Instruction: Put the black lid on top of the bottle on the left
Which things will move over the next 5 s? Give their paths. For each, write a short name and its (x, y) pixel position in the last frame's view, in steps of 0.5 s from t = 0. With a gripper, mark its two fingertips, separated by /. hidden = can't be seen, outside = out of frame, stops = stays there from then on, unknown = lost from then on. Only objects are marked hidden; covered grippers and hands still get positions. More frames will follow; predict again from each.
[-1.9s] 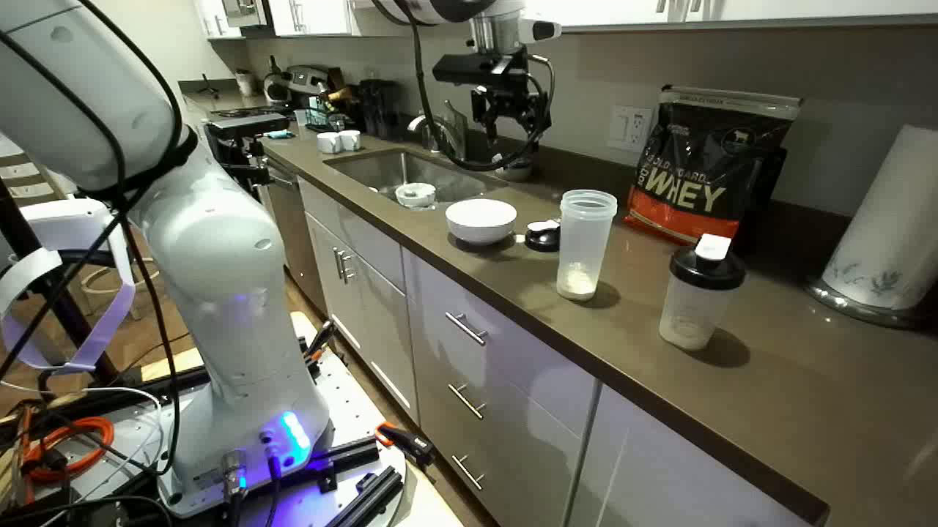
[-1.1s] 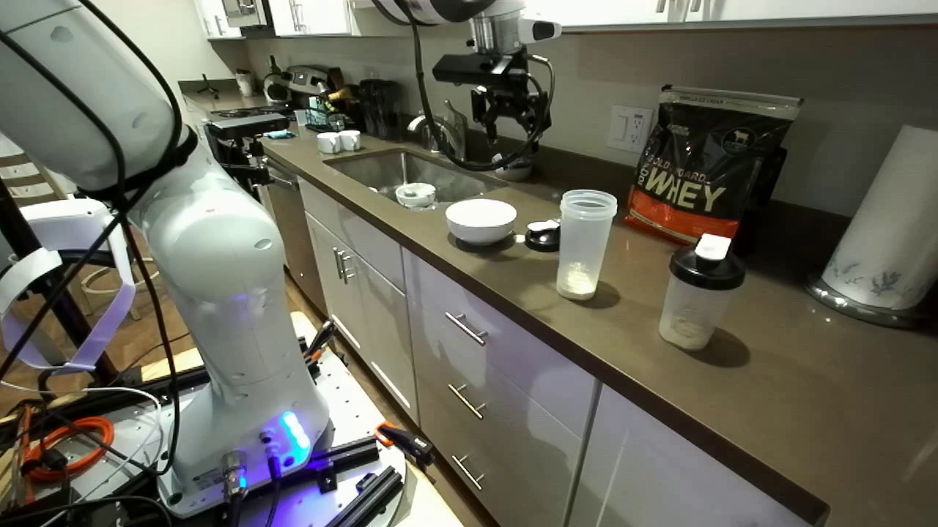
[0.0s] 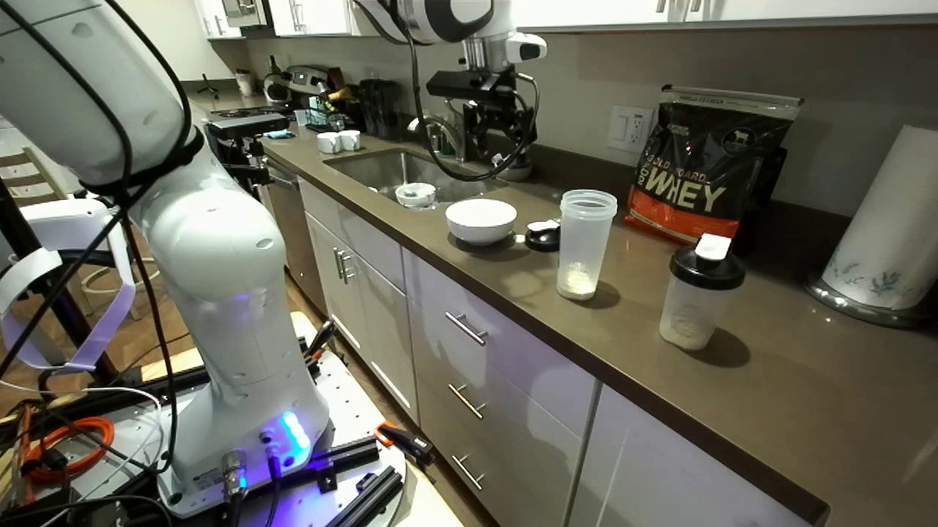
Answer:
black lid with white flip cap: (547, 236) (547, 236) (547, 236) (547, 236) (547, 236) (547, 236) (547, 236) (547, 236) (547, 234) (542, 213) (535, 189)
gripper: (520, 164)/(486, 156) (525, 174)/(495, 165) (538, 179)/(510, 171) (547, 195)/(521, 187) (553, 214)/(529, 205) (552, 223)/(528, 214) (543, 231)/(527, 223) (536, 234)/(522, 226) (533, 232)/(525, 227) (532, 214)/(523, 210) (525, 188)/(515, 185)

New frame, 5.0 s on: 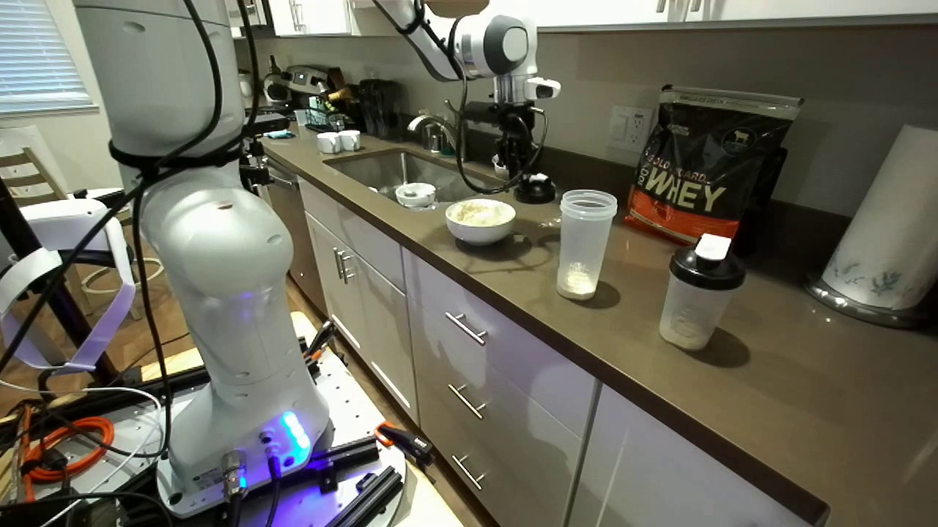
black lid with white flip cap: (535, 189) (529, 166) (539, 148) (572, 150) (585, 168) (588, 181) (591, 186) stops
gripper: (525, 188)/(515, 185) (513, 166)/(503, 164) (525, 143)/(514, 141) (560, 148)/(549, 146) (569, 166)/(558, 162) (569, 182)/(559, 177) (573, 182)/(562, 177) stops

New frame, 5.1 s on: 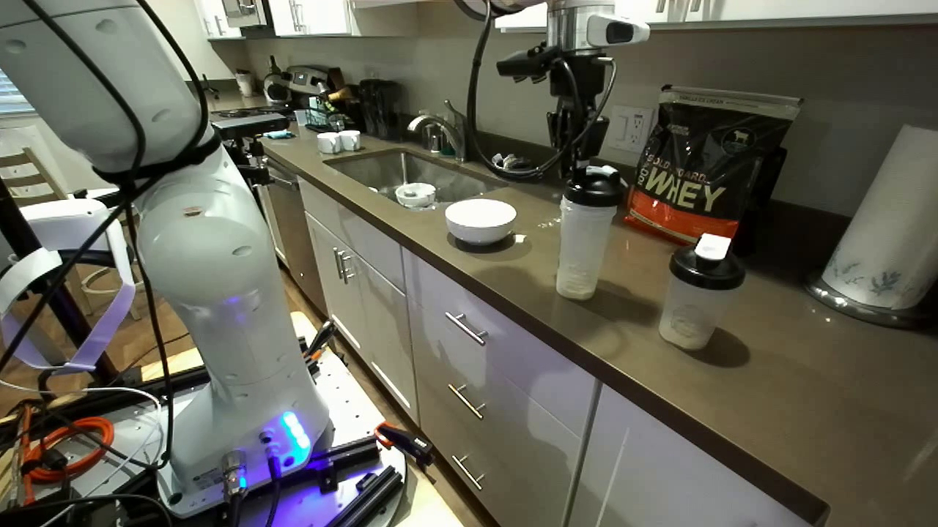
gripper: (579, 183)/(568, 178) (581, 185)/(570, 180) (582, 183)/(571, 178) (581, 181)/(570, 176) (580, 182)/(569, 177) (577, 184)/(567, 179) (574, 184)/(564, 180) (571, 190)/(561, 185) (570, 193)/(560, 188) (577, 188)/(555, 178) (573, 168)/(547, 157)

